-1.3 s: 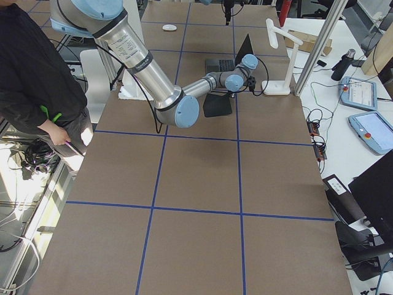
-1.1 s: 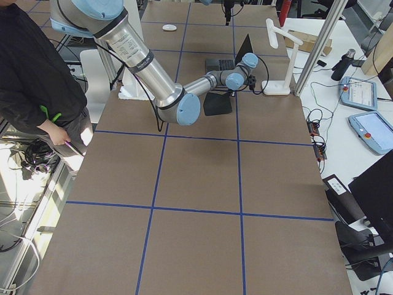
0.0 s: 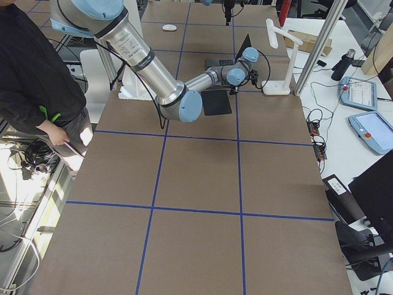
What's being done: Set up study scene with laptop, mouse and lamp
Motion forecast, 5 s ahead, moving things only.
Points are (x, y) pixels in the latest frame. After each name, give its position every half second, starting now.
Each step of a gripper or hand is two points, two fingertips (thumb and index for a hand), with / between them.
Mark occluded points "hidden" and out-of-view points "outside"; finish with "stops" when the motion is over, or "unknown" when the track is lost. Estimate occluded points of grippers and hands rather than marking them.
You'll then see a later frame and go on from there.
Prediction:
hand on the left: (69, 141)/(64, 144) (68, 141)/(63, 145) (66, 142)/(61, 145) (63, 142)/(58, 146) (55, 144)/(51, 147) (48, 145)/(44, 148) (48, 145)/(45, 148) (61, 142)/(58, 146) (70, 138)/(68, 143) (75, 133)/(72, 137) (79, 128)/(77, 132)
hand on the right: outside outside outside outside outside outside (50, 145)/(51, 151) (64, 134)/(65, 138) (74, 128)/(75, 131) (78, 127)/(78, 131) (81, 126)/(82, 130)
robot's left gripper: (225, 18)/(226, 25) (225, 17)/(226, 25) (217, 14)/(218, 21) (200, 8)/(201, 14) (184, 7)/(186, 12) (178, 10)/(179, 16) (175, 15)/(175, 21) (170, 23)/(170, 29) stops
robot's right gripper: (230, 89)/(230, 94) (237, 85)/(237, 97) (247, 87)/(246, 99) (247, 90)/(246, 102) (243, 92)/(241, 105) (242, 92)/(240, 105) stops

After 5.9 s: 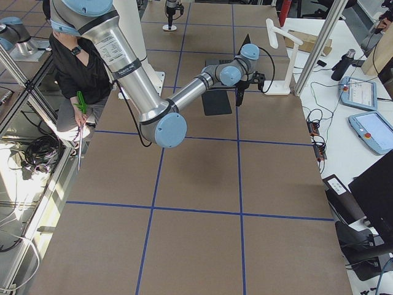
white computer mouse: (170, 28) (170, 28) (170, 28) (170, 28) (172, 34) (175, 39) (180, 46) (192, 53) hidden hidden hidden
hand on the left: (83, 124)/(80, 128) (83, 124)/(81, 128) (83, 124)/(81, 128) (82, 124)/(80, 128) (83, 124)/(81, 128) (84, 123)/(82, 128) (84, 123)/(82, 127) (84, 123)/(81, 127) (86, 122)/(83, 127) (88, 121)/(87, 127) (88, 115)/(86, 121)
hand on the right: (59, 36)/(54, 32) (78, 100)/(81, 104) (84, 121)/(88, 128) (84, 120)/(85, 125) (85, 120)/(86, 125) (87, 120)/(87, 125) (88, 120)/(87, 125) (87, 120)/(86, 125) (85, 112)/(84, 118) (84, 101)/(82, 108) (81, 93)/(77, 100)
robot's left gripper: (169, 24)/(169, 30) (169, 24)/(168, 30) (168, 26)/(168, 30) (168, 26)/(168, 29) (165, 25)/(165, 28) (168, 34)/(169, 37) (179, 46)/(181, 49) (191, 53)/(194, 57) (203, 67)/(205, 71) (215, 80)/(217, 85) (220, 88)/(221, 94)
robot's right gripper: (239, 94)/(237, 106) (238, 94)/(237, 106) (238, 94)/(236, 106) (237, 94)/(236, 106) (234, 95)/(233, 108) (234, 98)/(233, 110) (236, 99)/(235, 112) (238, 102)/(237, 114) (239, 107)/(238, 120) (243, 107)/(241, 120) (243, 108)/(242, 120)

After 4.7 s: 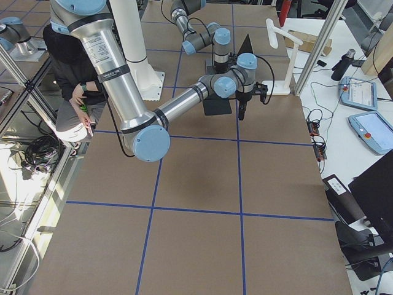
hand on the left: (90, 121)/(88, 127) (86, 111)/(84, 117) (83, 101)/(80, 107) (81, 93)/(78, 100) (80, 92)/(77, 100) outside (80, 92)/(78, 100) stops
hand on the right: (83, 97)/(80, 104) (79, 90)/(75, 96) (75, 84)/(69, 88) (73, 79)/(66, 83) (73, 79)/(66, 83) outside (72, 79)/(66, 82) stops
robot's left gripper: (218, 84)/(220, 90) (221, 89)/(222, 95) (218, 89)/(219, 98) (220, 83)/(221, 93) (223, 54)/(222, 62) (232, 20)/(230, 27) outside/(232, 1) outside outside outside outside
robot's right gripper: (243, 107)/(241, 120) (244, 108)/(242, 121) (244, 109)/(242, 121) (244, 109)/(242, 122) (246, 119)/(243, 133) (238, 150)/(236, 168) (220, 181)/(216, 201) (213, 185)/(208, 206) (208, 186)/(201, 208) (208, 187)/(202, 209) (210, 185)/(205, 207)

